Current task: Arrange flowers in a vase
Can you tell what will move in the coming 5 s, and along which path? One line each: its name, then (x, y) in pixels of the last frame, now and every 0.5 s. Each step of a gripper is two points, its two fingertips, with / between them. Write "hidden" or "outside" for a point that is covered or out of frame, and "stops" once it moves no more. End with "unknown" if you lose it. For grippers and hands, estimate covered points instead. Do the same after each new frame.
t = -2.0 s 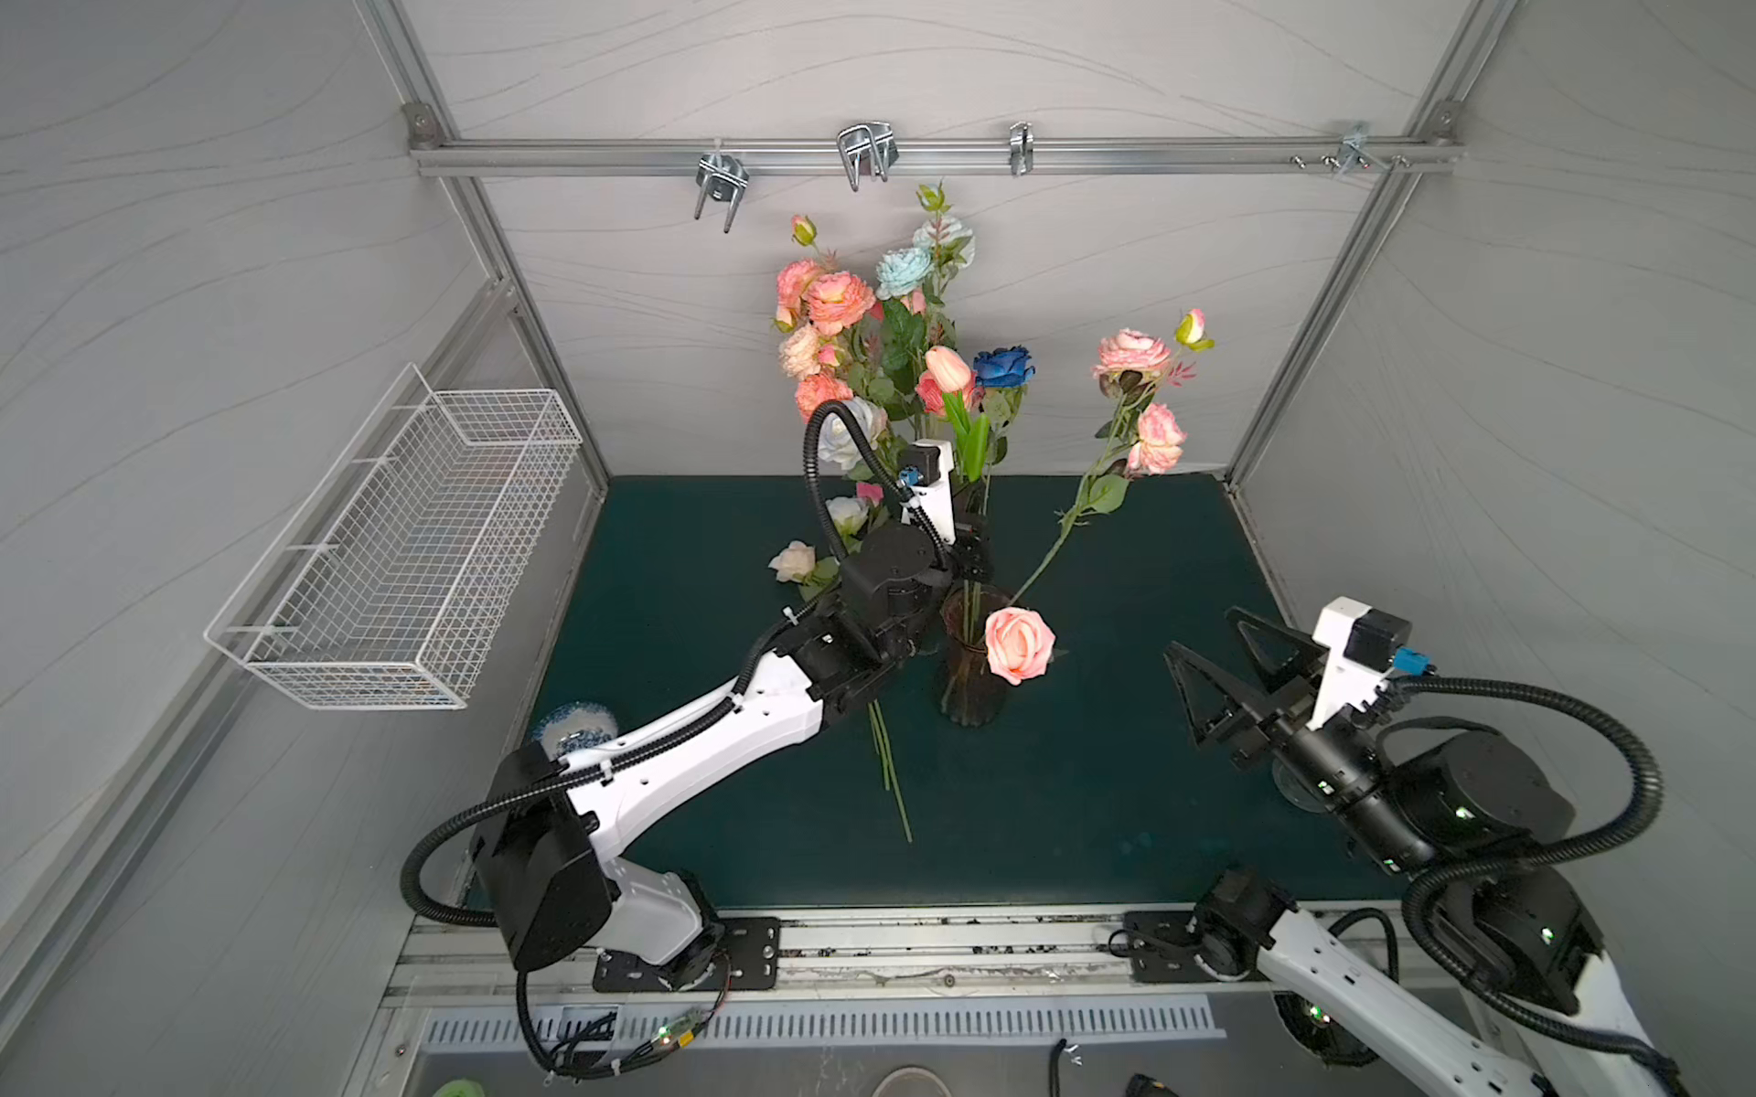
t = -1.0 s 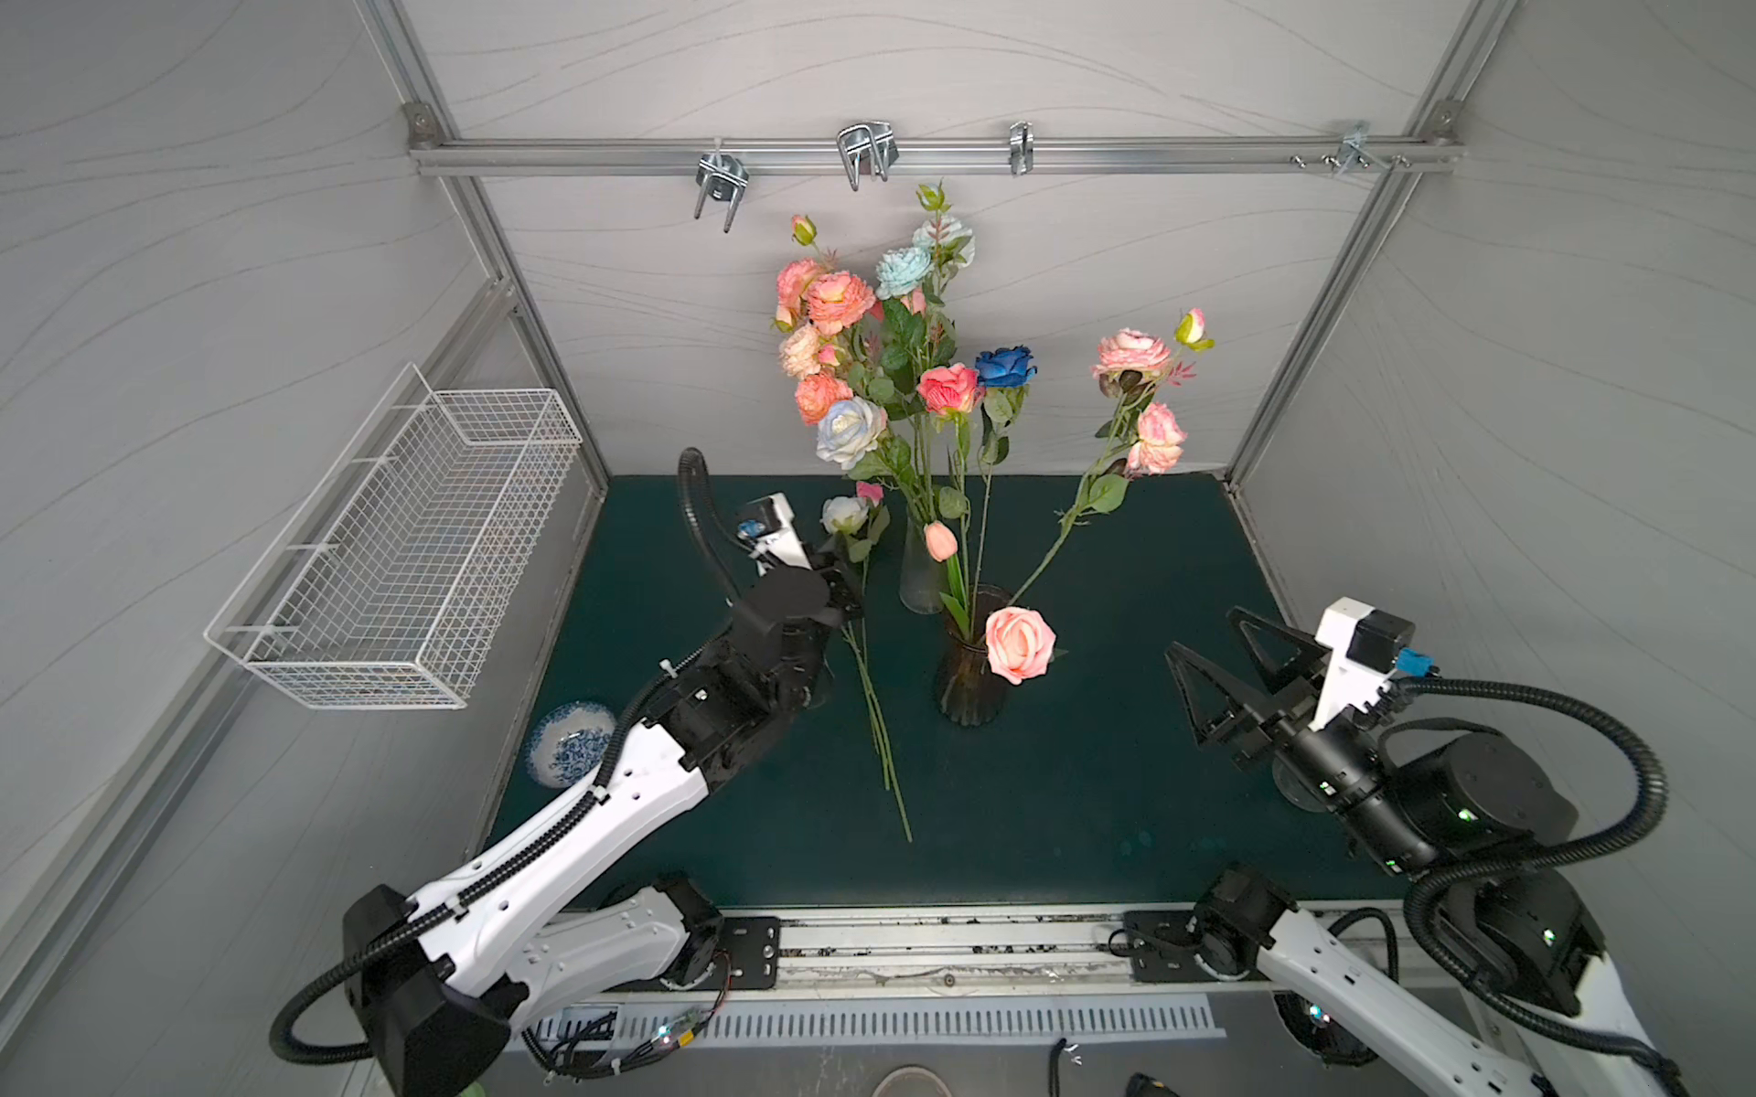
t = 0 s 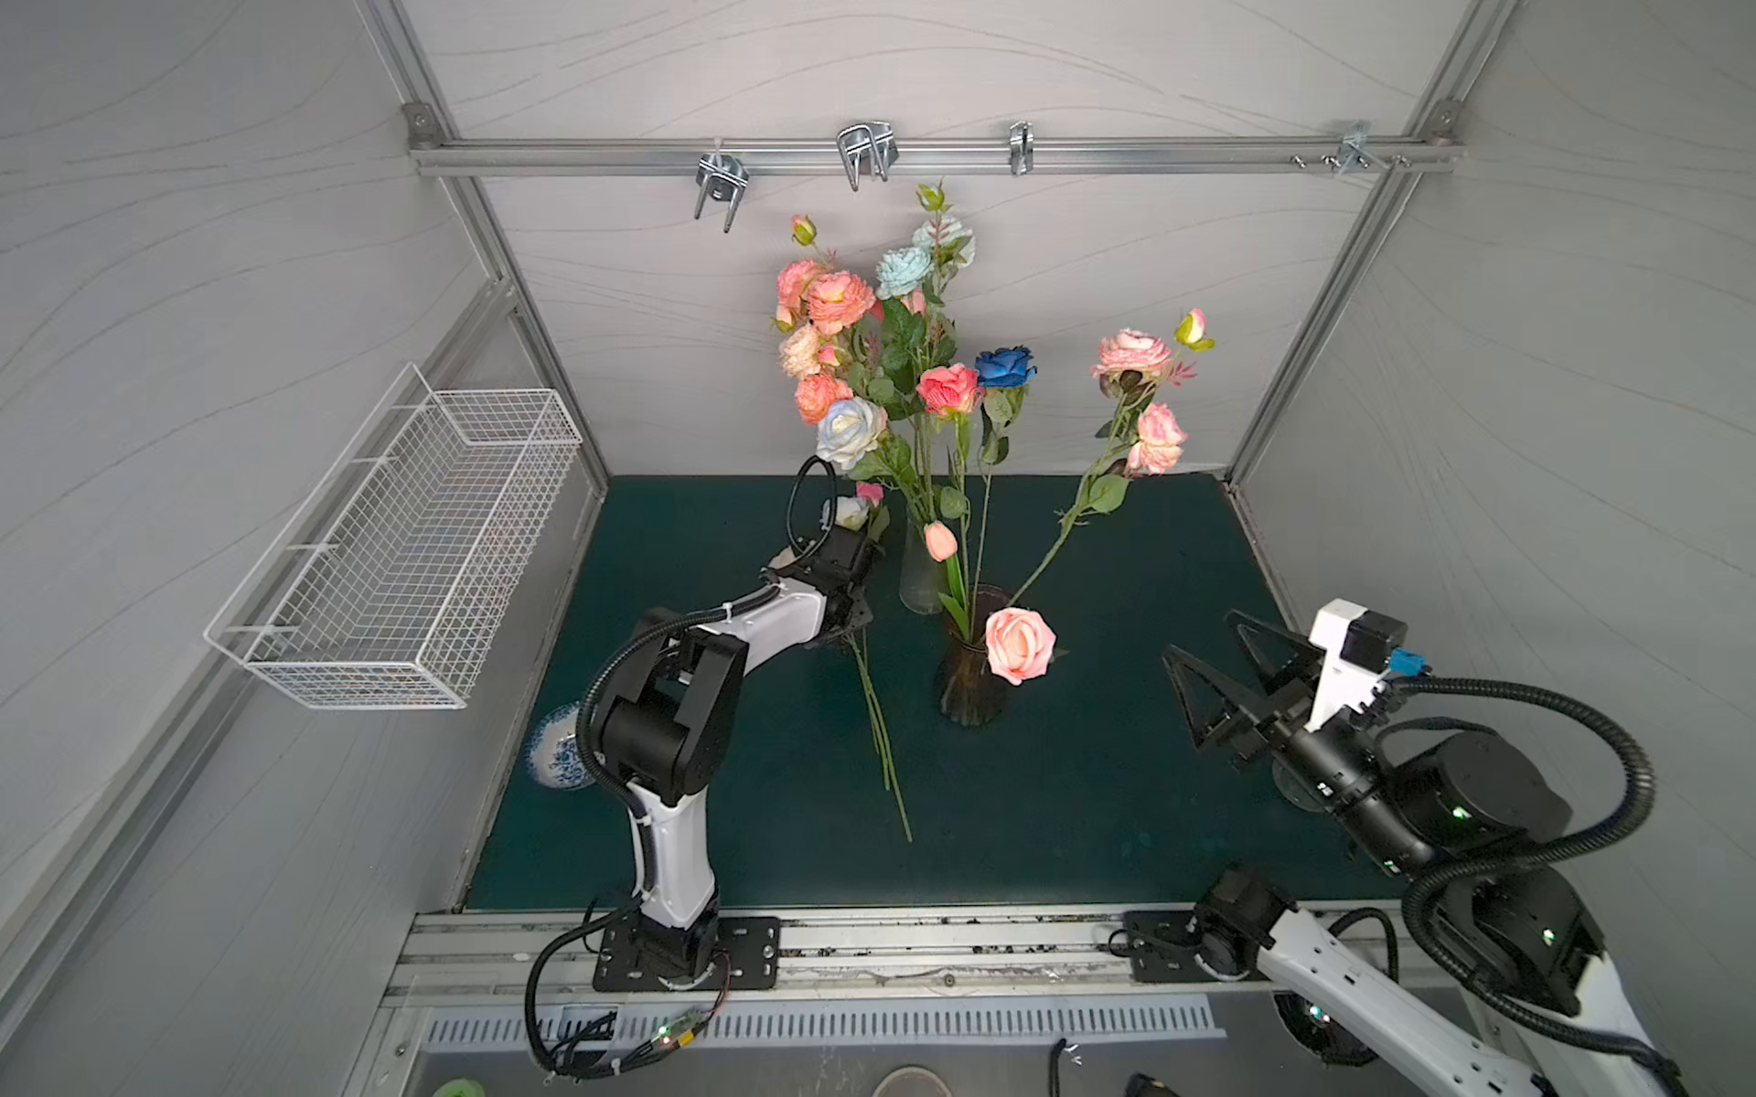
cream rose: (851, 661) (848, 658) (811, 631) (779, 525) (793, 379) (914, 383) (982, 460) (951, 504) (936, 513) stops
left gripper: (834, 579)/(875, 592) (837, 595)/(856, 601) (796, 570)/(807, 575) (764, 487)/(775, 491) (796, 367)/(807, 372) (919, 377)/(930, 381) (979, 455)/(990, 458) (946, 513)/(982, 523) (863, 542)/(909, 561) (826, 550)/(870, 569) (835, 549)/(879, 561)

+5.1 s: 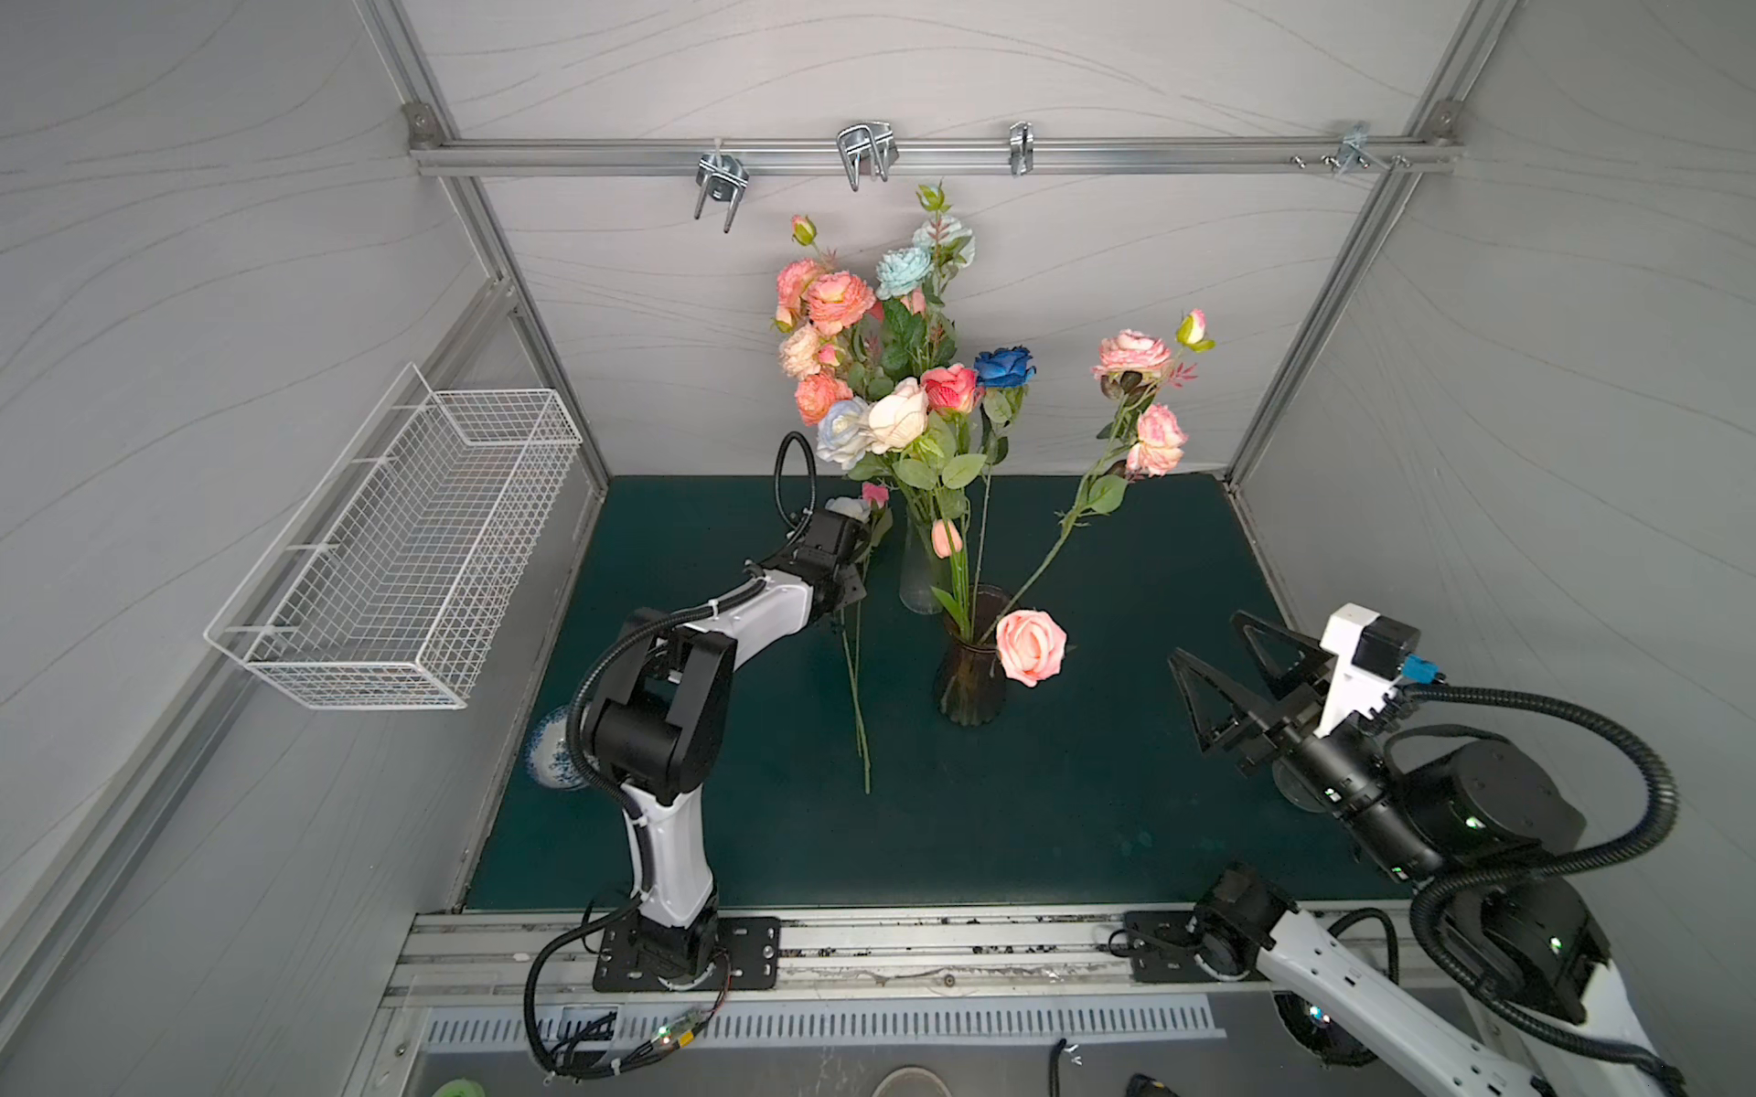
white rose: (848, 623) (839, 630) (807, 632) (814, 576) (901, 473) (988, 370) (971, 424) (954, 478) (941, 522) stops
left gripper: (837, 548)/(881, 559) (824, 573)/(855, 580) (785, 579)/(800, 585) (787, 547)/(797, 552) (880, 474)/(891, 477) (974, 400)/(985, 403) (947, 453)/(971, 462) (919, 506)/(958, 521) (875, 556)/(924, 575) (800, 581)/(846, 599) (861, 574)/(905, 586)
right gripper: (1172, 653)/(1237, 612) (1179, 657)/(1245, 615) (1187, 659)/(1253, 618) (1187, 664)/(1251, 618) (1178, 671)/(1236, 612) (1169, 677)/(1221, 606) (1165, 680)/(1218, 612) (1161, 683)/(1215, 618) (1160, 687)/(1214, 624) (1173, 693)/(1225, 629) (1201, 699)/(1253, 634)

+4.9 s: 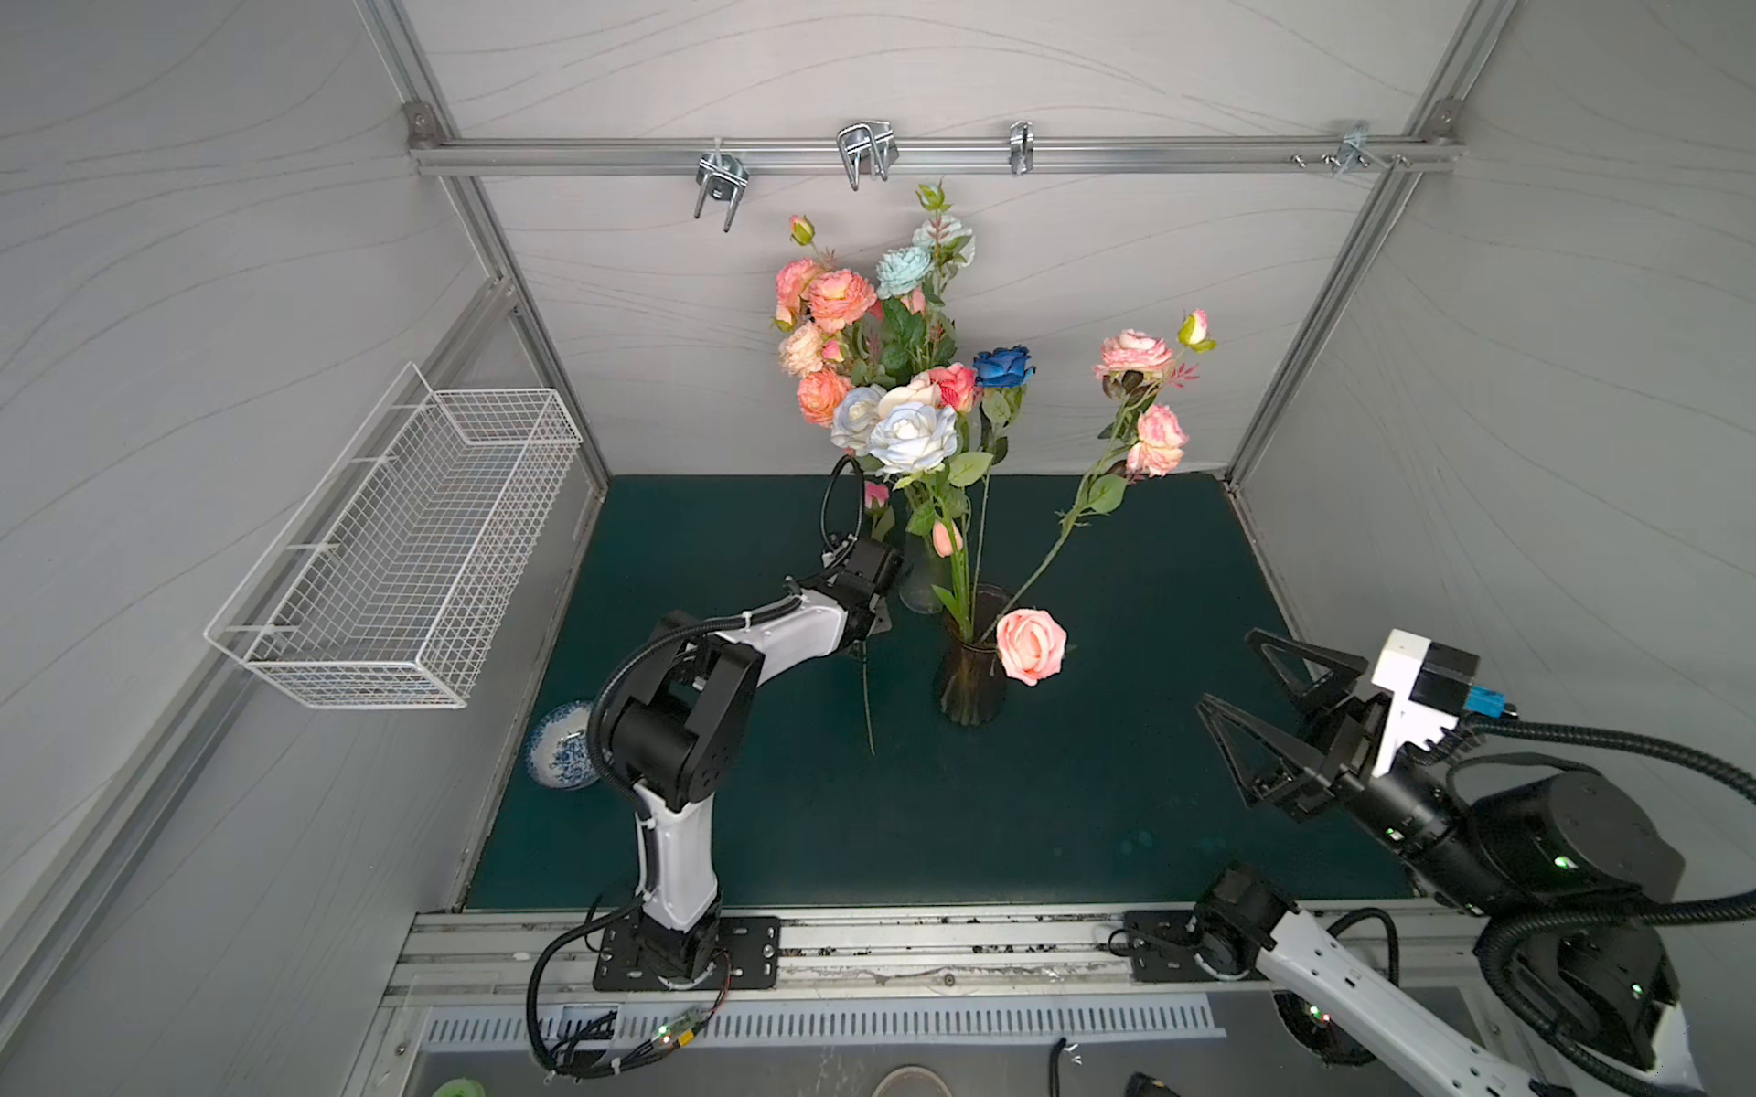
bright pink rose: (867, 598) (856, 606) (856, 606) (832, 624) (792, 654) (783, 668) (784, 666) (771, 653) (753, 635) (735, 617) (732, 545)
left gripper: (859, 568)/(903, 581) (867, 601)/(914, 606) (857, 603)/(903, 616) (834, 611)/(884, 625) (779, 623)/(829, 643) (736, 616)/(787, 646) (735, 614)/(780, 636) (738, 609)/(772, 621) (732, 595)/(755, 604) (727, 581)/(738, 587) (727, 532)/(738, 539)
right gripper: (1199, 699)/(1251, 634) (1210, 699)/(1262, 634) (1202, 699)/(1254, 636) (1195, 703)/(1242, 638) (1184, 710)/(1223, 641) (1129, 676)/(1150, 608) (1133, 671)/(1152, 603) (1159, 681)/(1183, 613) (1169, 682)/(1198, 615) (1180, 683)/(1213, 617) (976, 727)/(998, 626)

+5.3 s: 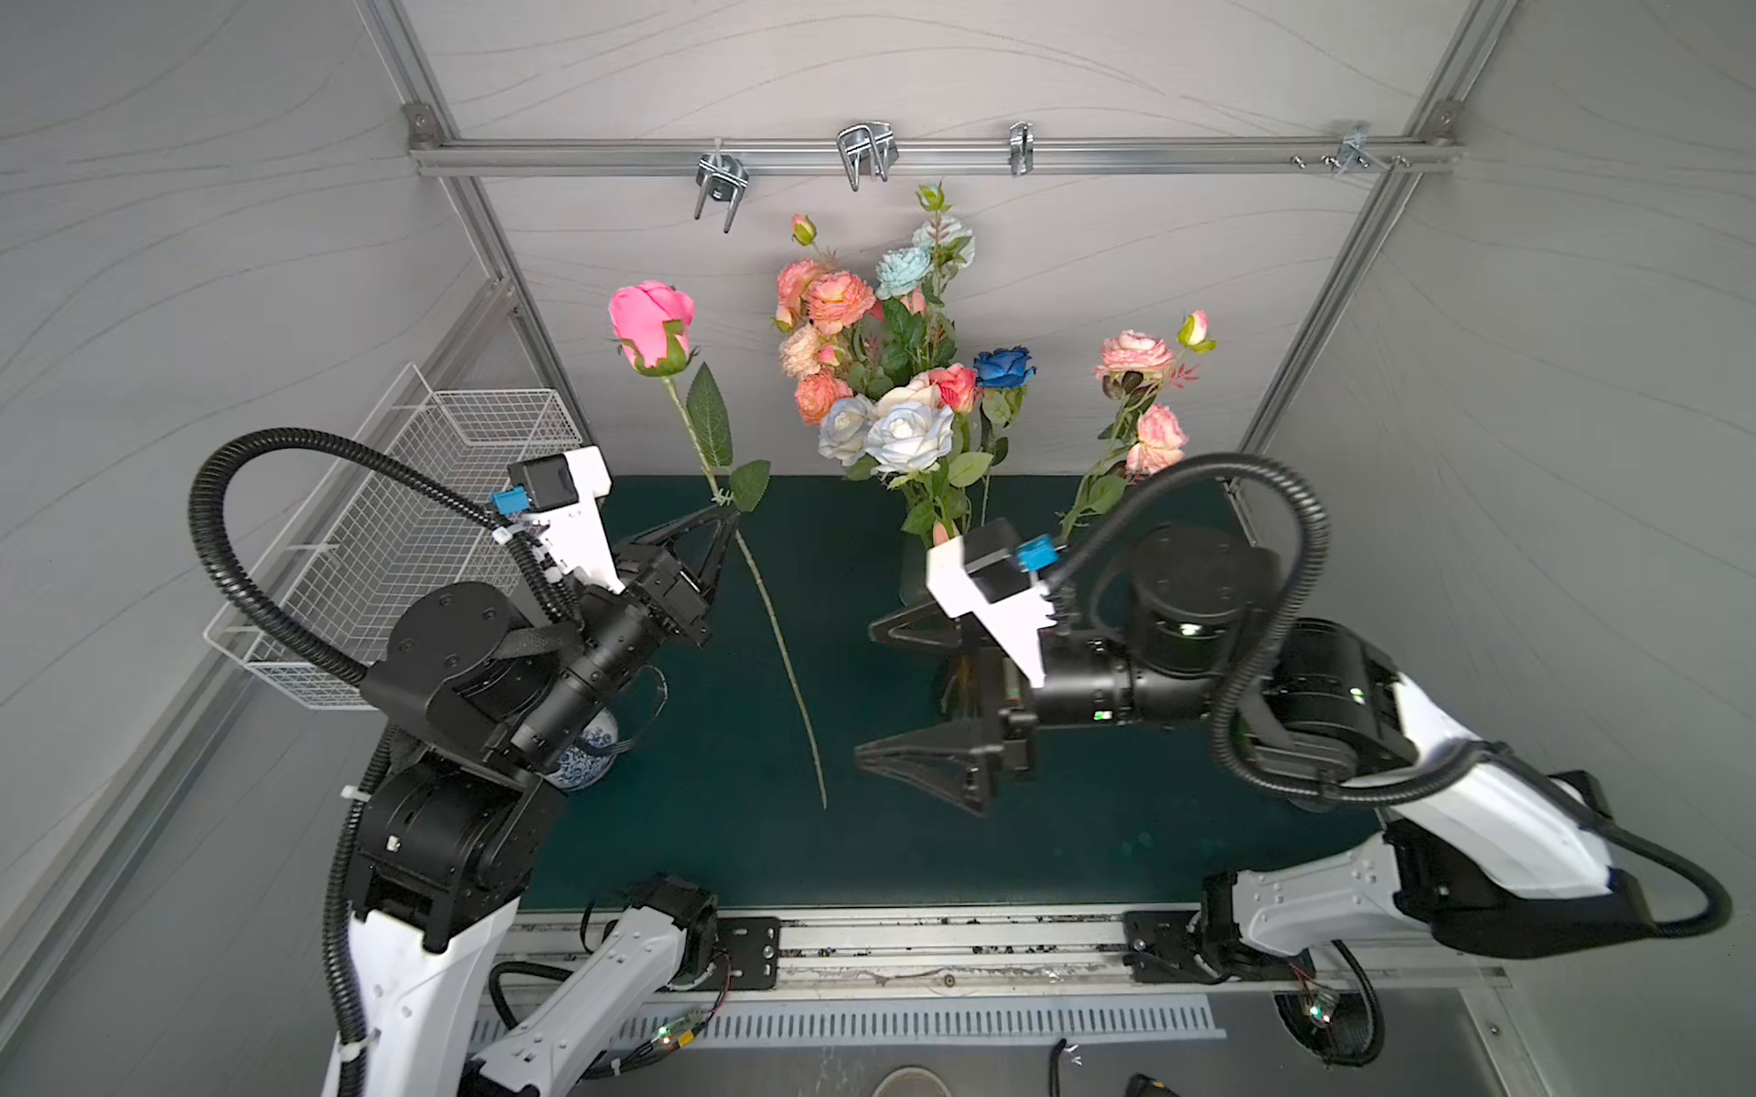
bright pink rose: (730, 502) (735, 510) (749, 494) (1258, 437) (1439, 431) (1230, 454) (1169, 438) (1101, 480) (1077, 574) (1087, 590) (1092, 607)
left gripper: (727, 502)/(738, 510) (738, 535)/(749, 543) (705, 518)/(771, 548) (676, 546)/(749, 555) (664, 566)/(738, 563) (671, 575)/(742, 569) (672, 582)/(746, 571) (680, 585)/(754, 574) (693, 592)/(766, 578) (708, 603)/(779, 584) (700, 594)/(752, 594)
right gripper: (853, 754)/(870, 631) (743, 694)/(771, 680) (782, 644)/(785, 634) (1144, 521)/(1157, 505) (1271, 495)/(1287, 479) (1127, 557)/(1137, 546) (1095, 545)/(1103, 534) (1051, 567)/(1060, 554) (1033, 631)/(1051, 604) (1045, 686)/(1100, 644) (1098, 701)/(1143, 682)

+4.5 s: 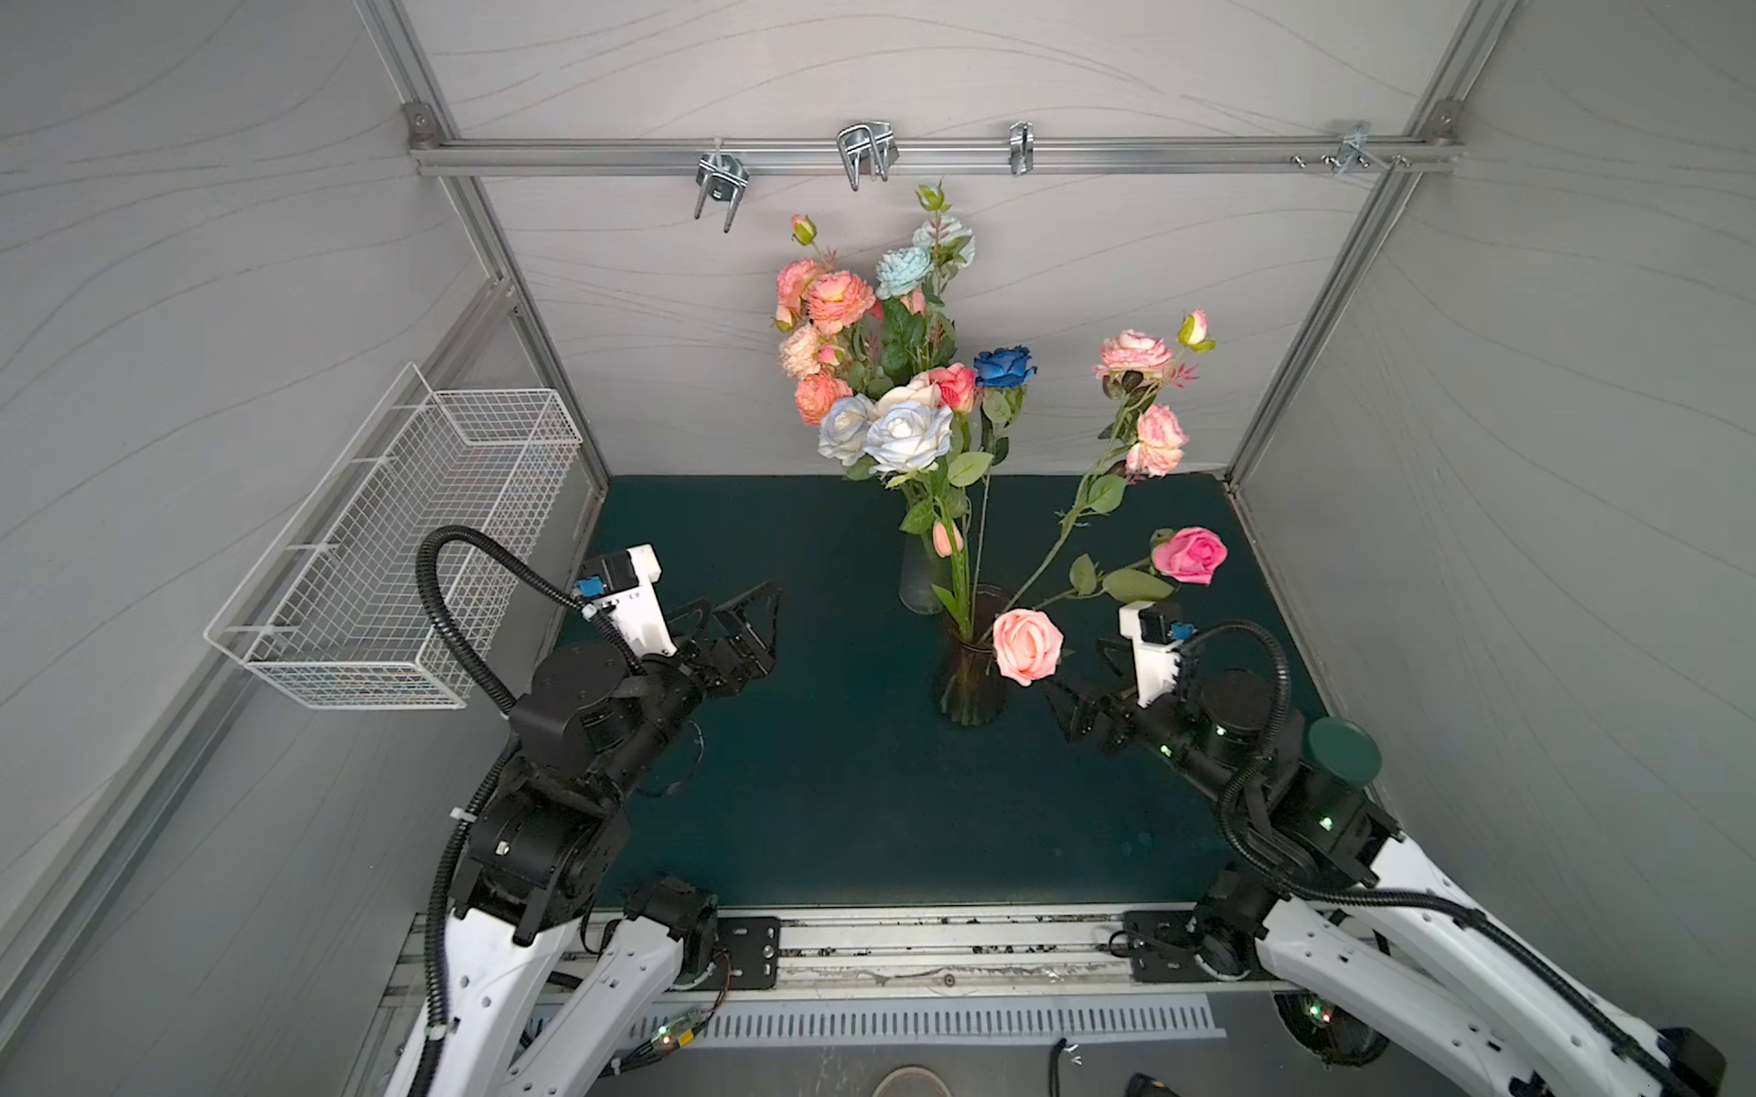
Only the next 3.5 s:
left gripper: (708, 603)/(779, 584) (700, 594)/(752, 594) (685, 618)/(731, 626) (686, 636)/(736, 643) (695, 633)/(747, 637) stops
right gripper: (1045, 686)/(1100, 644) (1098, 701)/(1143, 682) (1146, 678)/(1189, 655) (1170, 643)/(1215, 623) (1155, 638)/(1205, 625) (1122, 640)/(1175, 630) (1106, 639)/(1159, 631) (1106, 639)/(1158, 631)

